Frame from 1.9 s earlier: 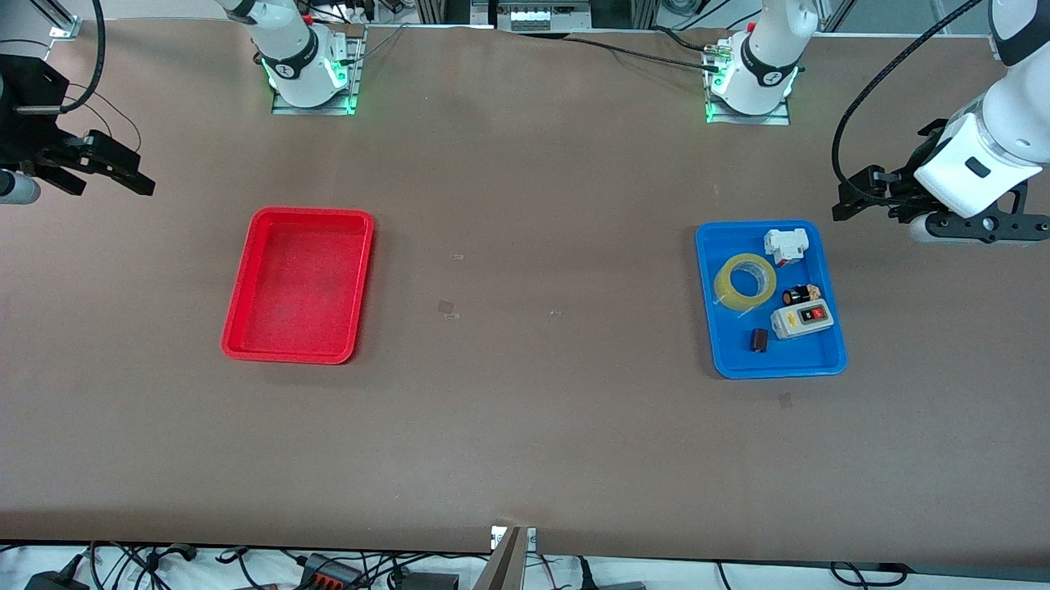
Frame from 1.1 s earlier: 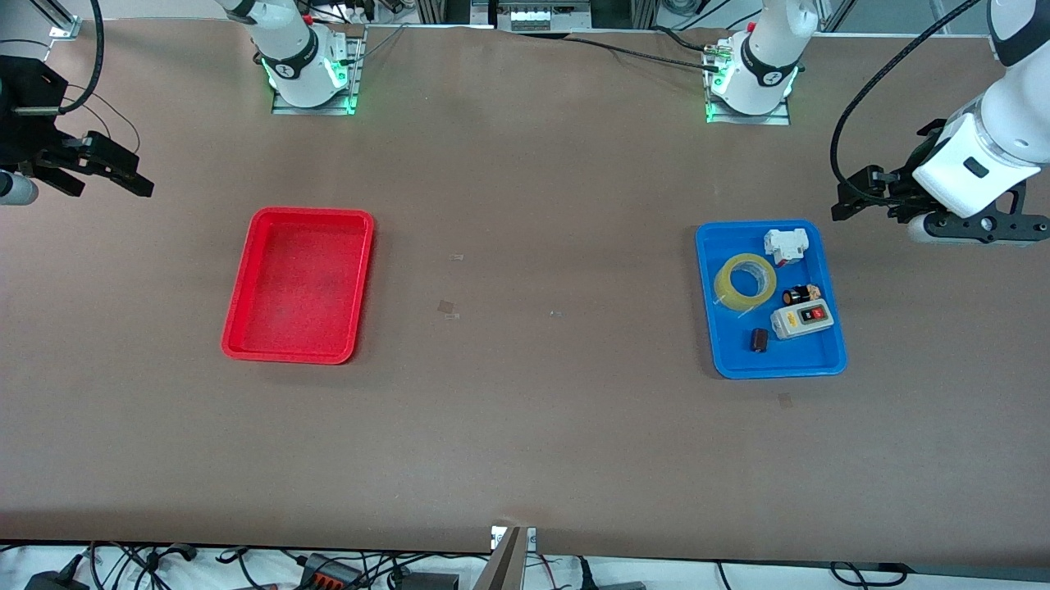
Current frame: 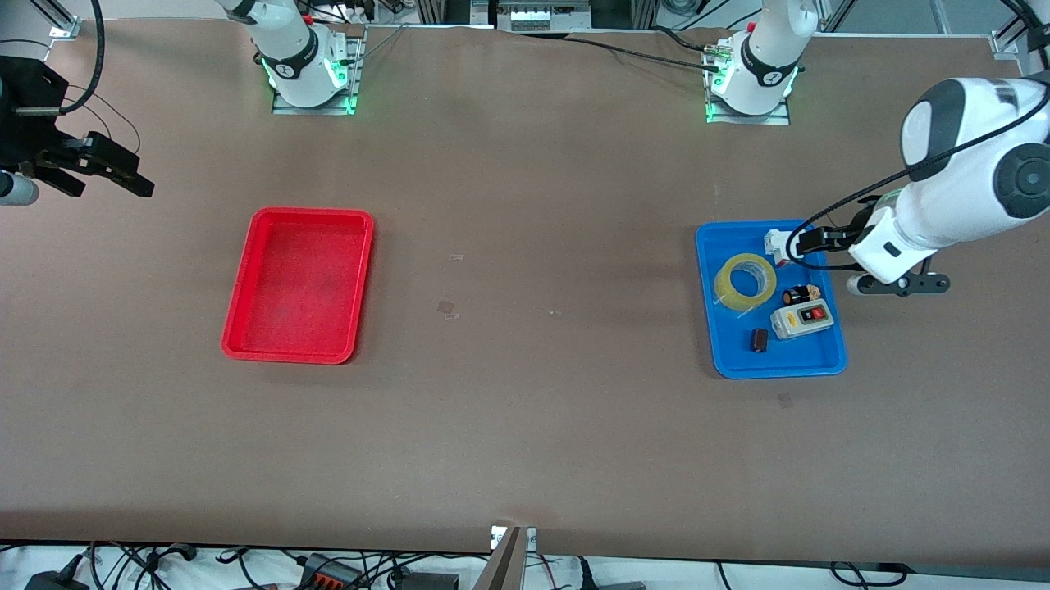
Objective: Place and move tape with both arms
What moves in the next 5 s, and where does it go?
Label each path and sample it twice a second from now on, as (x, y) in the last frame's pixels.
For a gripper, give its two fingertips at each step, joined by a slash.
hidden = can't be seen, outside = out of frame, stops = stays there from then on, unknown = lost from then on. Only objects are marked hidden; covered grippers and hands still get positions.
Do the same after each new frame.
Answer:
yellow tape roll: (745, 282) (745, 282) (745, 282) (745, 282) (742, 278) (737, 272) (732, 266) (675, 255) (589, 241) (538, 246) (497, 252)
robot's left gripper: (803, 249)/(854, 248) (779, 262)/(826, 261) (759, 267)/(801, 266) (747, 272)/(787, 268) (751, 275)/(777, 272) (761, 277)/(772, 275) (769, 267)/(781, 266) (694, 249)/(706, 247) (610, 237)/(621, 235) (542, 239)/(553, 236) (513, 245)/(524, 242)
robot's right gripper: (73, 189)/(140, 191) (73, 189)/(140, 191) (74, 190)/(141, 192) (74, 190)/(141, 192) (74, 190)/(141, 192) (74, 190)/(141, 192) (74, 190)/(141, 192) (76, 192)/(142, 194) (76, 195)/(142, 197) (80, 207)/(144, 210) (81, 209)/(145, 212)

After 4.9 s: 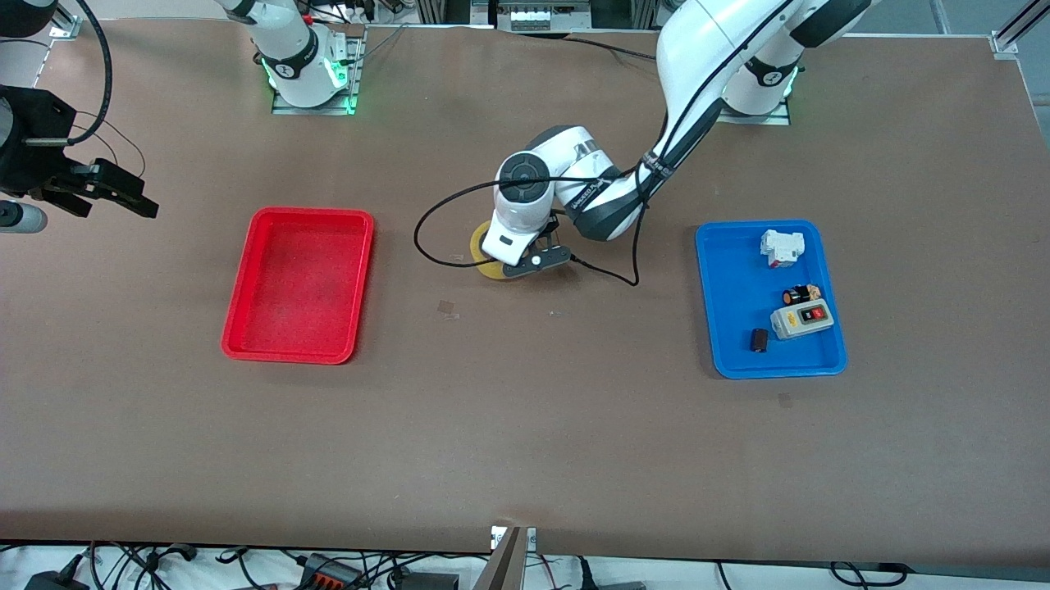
yellow tape roll: (497, 251) (498, 255) (499, 260) (499, 261) (499, 261) (499, 261) (499, 261) (495, 261) (478, 263) (461, 265) (367, 263)
robot's left gripper: (515, 243)/(525, 240) (509, 253)/(522, 249) (499, 270)/(538, 254) (578, 303)/(620, 279) (709, 295)/(760, 271) (815, 281)/(872, 260) (886, 239)/(947, 225) (867, 217)/(930, 211) (862, 213)/(925, 209) (838, 209)/(902, 208) (836, 210)/(900, 210)
robot's right gripper: (80, 209)/(145, 212) (103, 210)/(167, 210) (131, 219)/(194, 216) (182, 229)/(242, 225) (328, 241)/(380, 240) (427, 247)/(472, 246) (458, 251)/(500, 250) (460, 256)/(499, 256) (476, 260)/(485, 260) (438, 263)/(448, 263) (330, 264)/(341, 265)

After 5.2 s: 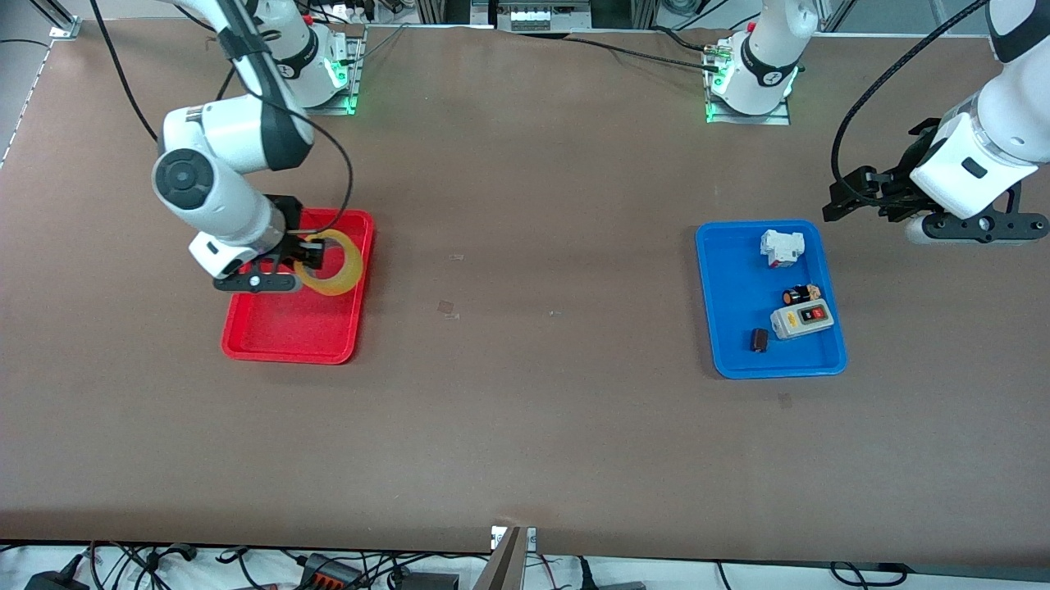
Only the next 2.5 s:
yellow tape roll: (330, 262) (297, 267) stops
robot's right gripper: (299, 265)/(309, 265) (269, 271)/(279, 270) (270, 279)/(283, 278) (233, 282)/(277, 280) (160, 265)/(214, 264) (88, 228)/(153, 227)

